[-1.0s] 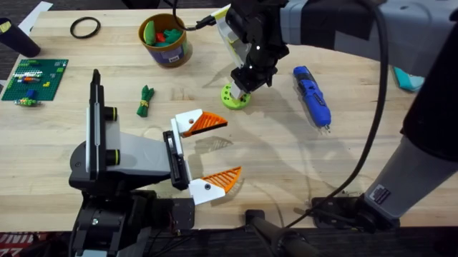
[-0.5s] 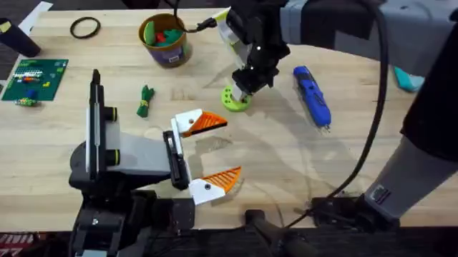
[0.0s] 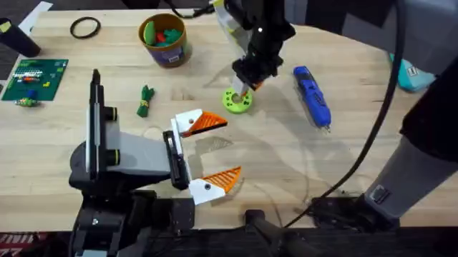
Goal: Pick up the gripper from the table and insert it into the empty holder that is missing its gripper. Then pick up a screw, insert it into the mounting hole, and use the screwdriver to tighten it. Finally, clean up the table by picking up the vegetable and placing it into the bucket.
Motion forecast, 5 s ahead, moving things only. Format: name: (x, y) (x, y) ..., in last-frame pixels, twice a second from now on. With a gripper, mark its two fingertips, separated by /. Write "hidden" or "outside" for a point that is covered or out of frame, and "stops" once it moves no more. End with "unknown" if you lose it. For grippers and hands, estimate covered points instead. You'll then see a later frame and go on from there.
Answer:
right gripper: (240, 97)/(246, 93) (236, 102)/(242, 98) (239, 105)/(244, 101) (239, 106)/(244, 102) stops

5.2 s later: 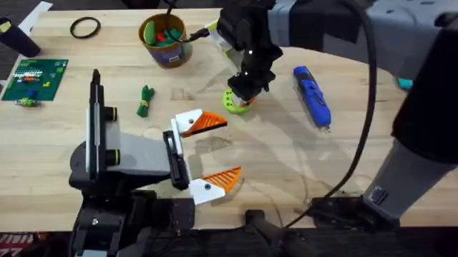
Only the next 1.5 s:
right gripper: (240, 107)/(245, 104) (244, 74)/(249, 72) (234, 63)/(243, 60) (221, 58)/(234, 54)

